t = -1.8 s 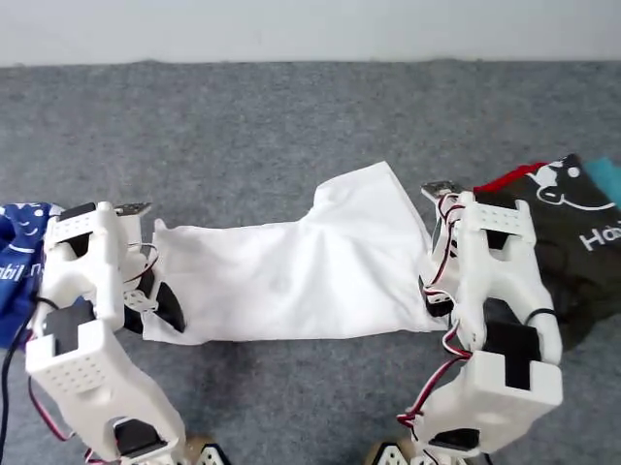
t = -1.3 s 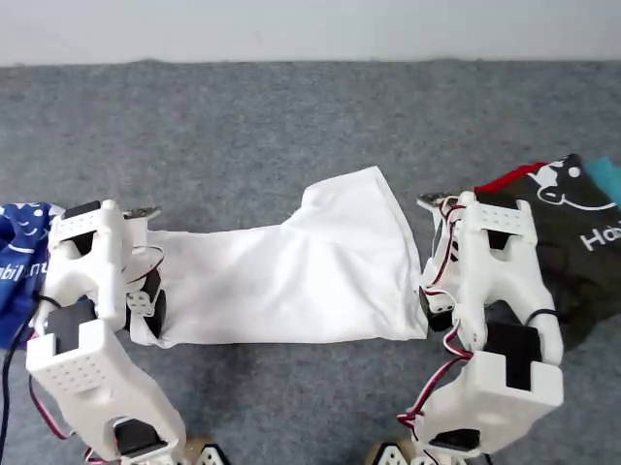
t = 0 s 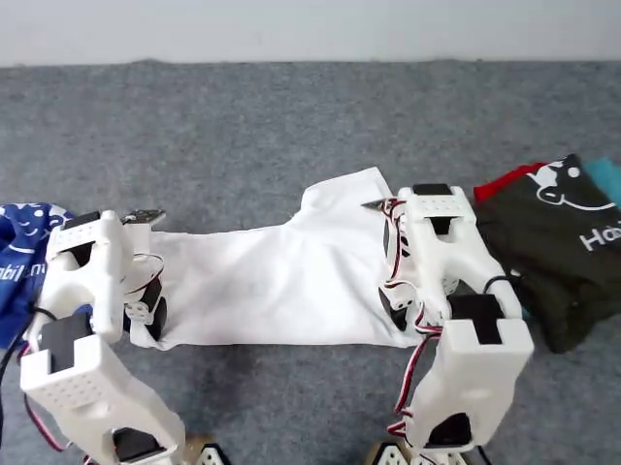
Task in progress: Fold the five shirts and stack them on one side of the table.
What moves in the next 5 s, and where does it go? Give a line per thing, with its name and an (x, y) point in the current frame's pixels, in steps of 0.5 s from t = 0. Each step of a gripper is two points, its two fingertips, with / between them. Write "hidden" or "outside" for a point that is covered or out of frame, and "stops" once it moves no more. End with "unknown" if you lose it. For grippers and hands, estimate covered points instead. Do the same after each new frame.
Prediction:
white shirt: (295, 276) (296, 277) (303, 294) (304, 301) (303, 301) stops
left gripper: (158, 342)/(152, 340) (158, 343)/(152, 341) (157, 352)/(151, 350) (157, 353)/(151, 351) (172, 354)/(135, 345) (165, 353)/(127, 342) (130, 316)/(91, 318) (135, 293)/(96, 300) (165, 294)/(124, 293) (174, 292)/(133, 289) (174, 292)/(133, 289)
right gripper: (403, 332)/(431, 327) (408, 332)/(415, 330) (427, 357)/(435, 356) (425, 373)/(433, 371) (437, 354)/(464, 354) (444, 339)/(475, 339) (434, 337)/(465, 337) (429, 237)/(464, 233) (403, 230)/(437, 224) (382, 216)/(412, 209) (378, 208)/(394, 203)

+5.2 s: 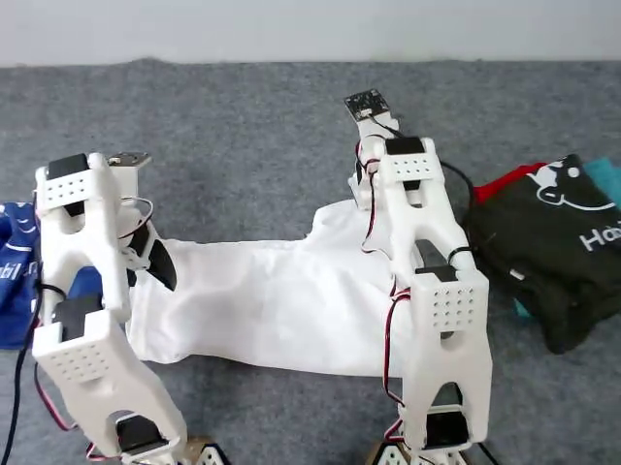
white shirt: (300, 297) (300, 297) (295, 301) (290, 304) (287, 308) stops
left gripper: (174, 292)/(133, 289) (176, 295)/(135, 293) (177, 301)/(136, 297) (178, 306)/(138, 302) (179, 307)/(138, 303) (179, 307)/(138, 303) (179, 307)/(138, 303) (179, 307)/(138, 303) (179, 307)/(138, 303) (175, 308)/(135, 305) (180, 325)/(141, 323)
right gripper: (381, 205)/(389, 203) (379, 212)/(387, 210) (375, 243)/(383, 241) (371, 274)/(379, 271) (367, 312)/(375, 308) (363, 316)/(377, 309) (352, 307)/(379, 295) (349, 282)/(376, 271) (408, 312)/(437, 305) (413, 318)/(441, 311) (413, 318)/(441, 311)

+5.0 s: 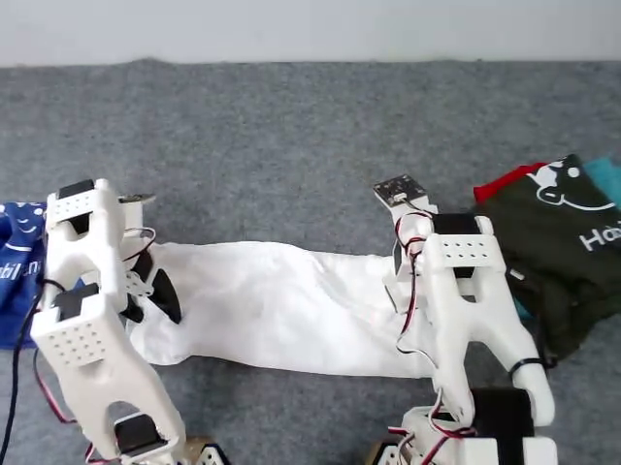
white shirt: (285, 309) (284, 309) (283, 309) (283, 309) (281, 309) (277, 309) (274, 309) (290, 310) (311, 312) (316, 311) (321, 311)
left gripper: (180, 325)/(141, 323) (165, 316)/(126, 317) (154, 313)/(115, 315) (157, 326)/(121, 328) (158, 320)/(131, 321) (158, 310)/(141, 309) (159, 299)/(151, 298) (220, 299)/(215, 296) (297, 301)/(291, 297) (331, 310)/(326, 305) (358, 321)/(353, 316)
right gripper: (413, 318)/(441, 311) (413, 318)/(441, 311) (413, 318)/(441, 311) (413, 318)/(441, 311) (418, 314)/(446, 307) (423, 309)/(451, 303) (429, 304)/(457, 298) (448, 301)/(476, 296) (470, 298)/(499, 294) stops

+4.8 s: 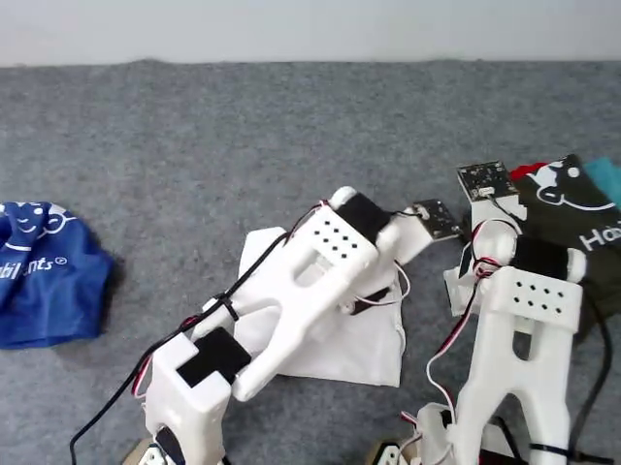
white shirt: (319, 310) (324, 312) (329, 311) (331, 311) stops
left gripper: (351, 315)/(346, 310) (368, 330)/(363, 325) (392, 335)/(387, 330) (399, 329)/(394, 325) (398, 346)/(393, 341) (399, 360)/(393, 351) (397, 366)/(387, 337) (394, 331)/(377, 304) (341, 306)/(311, 286) (276, 361)/(243, 336) (265, 394)/(228, 359)
right gripper: (470, 300)/(499, 296) (474, 302)/(503, 298) (520, 315)/(548, 320) (555, 339)/(580, 349) (555, 339)/(580, 349) (555, 339)/(580, 349) (555, 339)/(580, 349) (555, 339)/(580, 349) (538, 331)/(564, 338) (452, 302)/(480, 297) (356, 319)/(378, 302)

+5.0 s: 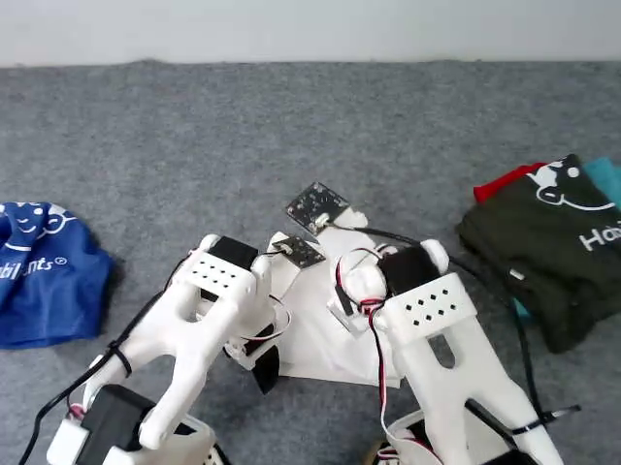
left gripper: (265, 394)/(228, 359) (245, 373)/(204, 346) (225, 352)/(179, 332) (223, 349)/(177, 329) (241, 343)/(198, 321) (282, 314)/(243, 296) (283, 333)/(244, 312) (285, 352)/(245, 328) (286, 363)/(245, 337) stops
right gripper: (356, 319)/(378, 302) (349, 331)/(370, 314) (342, 343)/(361, 325) (375, 322)/(396, 306) (381, 307)/(401, 289) (357, 334)/(377, 316) (364, 327)/(384, 309) (371, 320)/(392, 302) (383, 310)/(404, 292) (399, 297)/(420, 280) (402, 298)/(423, 280)

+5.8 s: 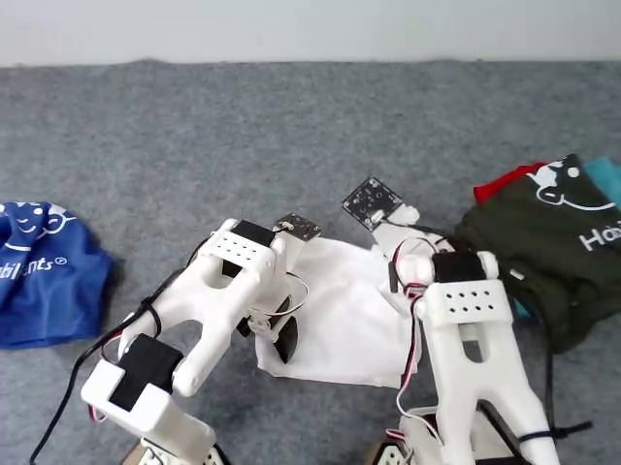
white shirt: (339, 314) (337, 314) (337, 314) (337, 314) (335, 314) (335, 314) (335, 314) (334, 315) (331, 316) (339, 288) (346, 267)
left gripper: (286, 364)/(245, 337) (283, 369)/(243, 343) (283, 370)/(243, 344) (283, 370)/(243, 344) (288, 353)/(246, 328) (290, 333)/(247, 307) (291, 321)/(248, 294) stops
right gripper: (408, 298)/(428, 281) (416, 269)/(443, 260) (376, 297)/(398, 282) (406, 289)/(433, 278) (414, 268)/(441, 258) (406, 297)/(433, 290) (394, 320)/(421, 315) (391, 340)/(413, 336) (385, 352)/(396, 348) (396, 316)/(404, 312) (407, 289)/(414, 285)

